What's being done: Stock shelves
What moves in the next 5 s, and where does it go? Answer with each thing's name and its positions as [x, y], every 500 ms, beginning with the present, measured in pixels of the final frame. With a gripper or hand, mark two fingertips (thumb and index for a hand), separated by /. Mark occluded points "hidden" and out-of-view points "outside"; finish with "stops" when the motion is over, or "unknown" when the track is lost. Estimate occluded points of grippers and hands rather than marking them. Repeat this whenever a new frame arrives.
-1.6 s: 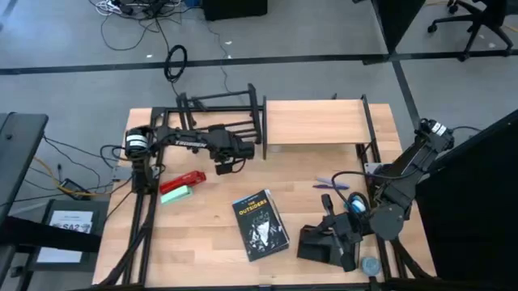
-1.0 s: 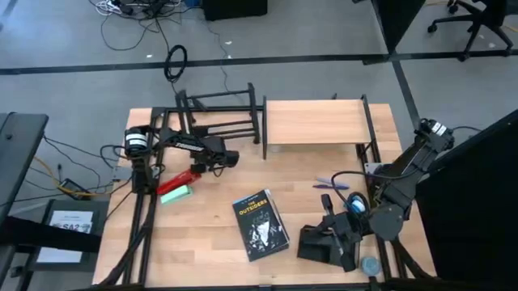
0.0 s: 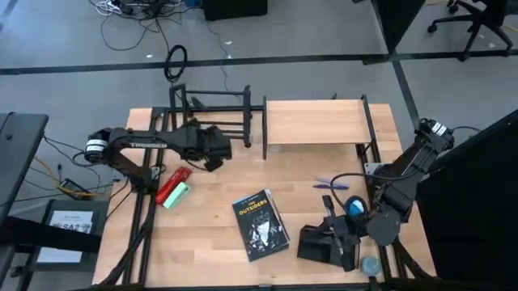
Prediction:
wooden shelf: [317, 124] [316, 120] [315, 116] [314, 115] [314, 115] [314, 115] [314, 115] [314, 115] [311, 115] stops
succulent in white pot: [275, 141] [275, 141] [275, 141] [275, 141] [275, 141] [275, 141] [275, 141] [275, 141] [274, 142] [268, 152] [263, 159]
left gripper: [193, 120]/[196, 120] [221, 152]/[224, 153] [249, 184]/[252, 186] [261, 196]/[263, 199] [261, 196]/[264, 199] [262, 195]/[264, 198] [262, 195]/[265, 198] [263, 195]/[265, 198] [264, 195]/[266, 198] [263, 195]/[265, 198] [244, 191]/[247, 194]
right gripper: [313, 230]/[316, 234] [310, 191]/[314, 190] [307, 152]/[312, 147] [302, 142]/[308, 134] [296, 151]/[302, 141] [290, 160]/[297, 148] [280, 157]/[290, 146] [272, 150]/[285, 139] [269, 151]/[282, 138] [268, 165]/[275, 148] [263, 172]/[268, 153]

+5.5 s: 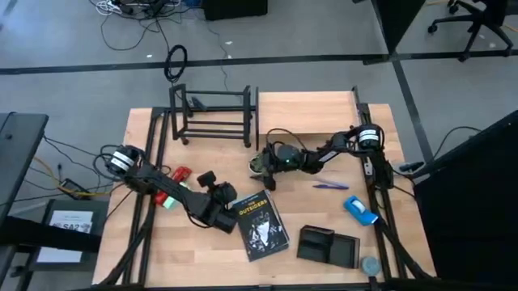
wooden shelf: [308, 116] [308, 116] [308, 116] [308, 116] [308, 116] [308, 116] [308, 116] [308, 116] [308, 116] [308, 119] [308, 127]
succulent in white pot: [258, 165] [232, 179] [224, 179] [218, 195] [216, 202] [217, 203] [217, 203] [217, 203] hidden hidden hidden
left gripper: [231, 189]/[234, 192] [220, 180]/[223, 183] [222, 177]/[225, 179] [222, 176]/[225, 178] [222, 175]/[225, 177] [224, 172]/[226, 174] [225, 171]/[228, 173] [227, 167]/[229, 169] [226, 150]/[229, 151] [226, 139]/[229, 140] [227, 140]/[230, 141]
right gripper: [250, 177]/[259, 158] [227, 194]/[226, 172] [219, 192]/[215, 169] [211, 205]/[211, 184] [207, 212]/[208, 191] [209, 212]/[205, 189] [225, 198]/[219, 179] [247, 175]/[240, 158] [288, 112]/[286, 96] [313, 82]/[313, 69] [313, 97]/[310, 87]
human hand: outside outside outside outside outside outside outside outside outside [352, 265]/[362, 258] [348, 277]/[358, 269]

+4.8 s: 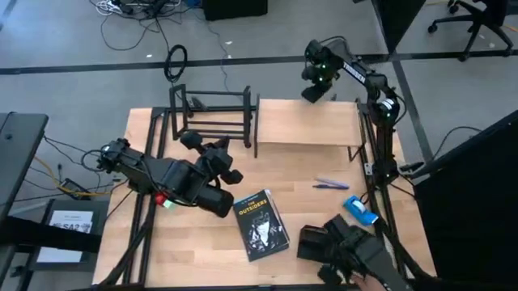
wooden shelf: [308, 124] [308, 130] [308, 135] [307, 137] [304, 138] [308, 153] [308, 154] [308, 154] [309, 157] [309, 163] [309, 164]
left gripper: [226, 138]/[229, 139] [228, 142]/[231, 143] [230, 145]/[233, 146] [231, 147]/[234, 148] stops
right gripper: [315, 94]/[312, 84] [311, 101]/[308, 91] [307, 108]/[304, 98] [305, 110]/[302, 101] [303, 112]/[301, 102] [299, 113]/[292, 96] [302, 117]/[295, 101] [308, 119]/[299, 104] [310, 122]/[300, 106] [311, 129]/[298, 112] [316, 115]/[306, 97]
human hand: [351, 276]/[361, 268] [344, 279]/[354, 271] [337, 282]/[348, 274] outside outside [329, 274]/[341, 270] [332, 281]/[343, 275] [337, 285]/[346, 278] [339, 284]/[349, 278] outside outside

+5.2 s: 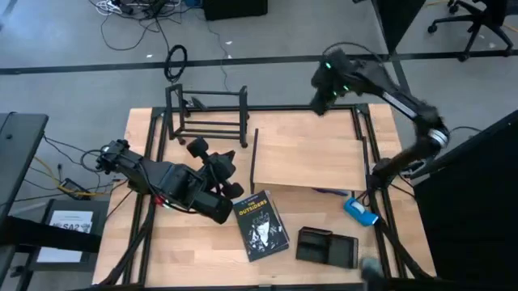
wooden shelf: [309, 164] [309, 164] [307, 147] [305, 126] [305, 120] [304, 117] [303, 120] [304, 127] [305, 125] [304, 117] [304, 116]
right gripper: [320, 107]/[313, 88] [324, 183]/[319, 170] [319, 177]/[316, 165] [310, 153]/[312, 141] [290, 155]/[291, 143] [273, 151]/[278, 139] [274, 151]/[286, 138] [290, 162]/[309, 146] [296, 145]/[316, 136] [294, 142]/[313, 130] [303, 165]/[322, 152]

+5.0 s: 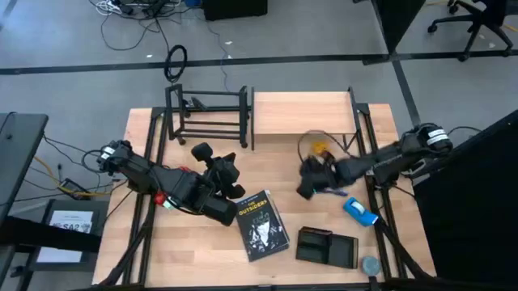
orange ball: [320, 148] [320, 148] [320, 148] [320, 148] [320, 148] [319, 148] [312, 155] [300, 173] [294, 196] [294, 205] [295, 205]
left gripper: [234, 153]/[236, 154] [234, 153]/[236, 154] [234, 153]/[236, 154] [234, 153]/[236, 154] [234, 153]/[236, 154] [234, 153]/[237, 155] [235, 155]/[237, 156] [235, 158]/[237, 160] [235, 161]/[238, 163] [239, 170]/[242, 172] [237, 169]/[238, 172]
right gripper: [303, 165]/[322, 152] [315, 170]/[330, 157] [314, 158]/[332, 152] [313, 150]/[330, 145] [310, 150]/[328, 142] [308, 149]/[326, 142] [302, 156]/[318, 147] [292, 179]/[303, 165] [290, 204]/[291, 187] [297, 208]/[293, 190] [319, 182]/[317, 164]

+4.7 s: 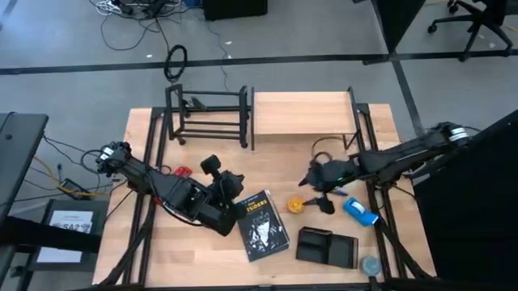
left gripper: [242, 175]/[244, 177] [233, 166]/[234, 168] [223, 161]/[224, 163] [207, 155]/[207, 158] [204, 154]/[205, 157] [202, 151]/[203, 154] [201, 150]/[202, 152] [201, 149]/[202, 151] [195, 142]/[196, 144] [191, 135]/[192, 138] [190, 134]/[192, 137]
right gripper: [303, 204]/[299, 185] [330, 168]/[329, 150] [329, 166]/[328, 150] [334, 152]/[331, 138] [328, 149]/[326, 137] [321, 151]/[323, 140] [319, 157]/[321, 145] [320, 165]/[320, 151] [330, 169]/[326, 154] stops

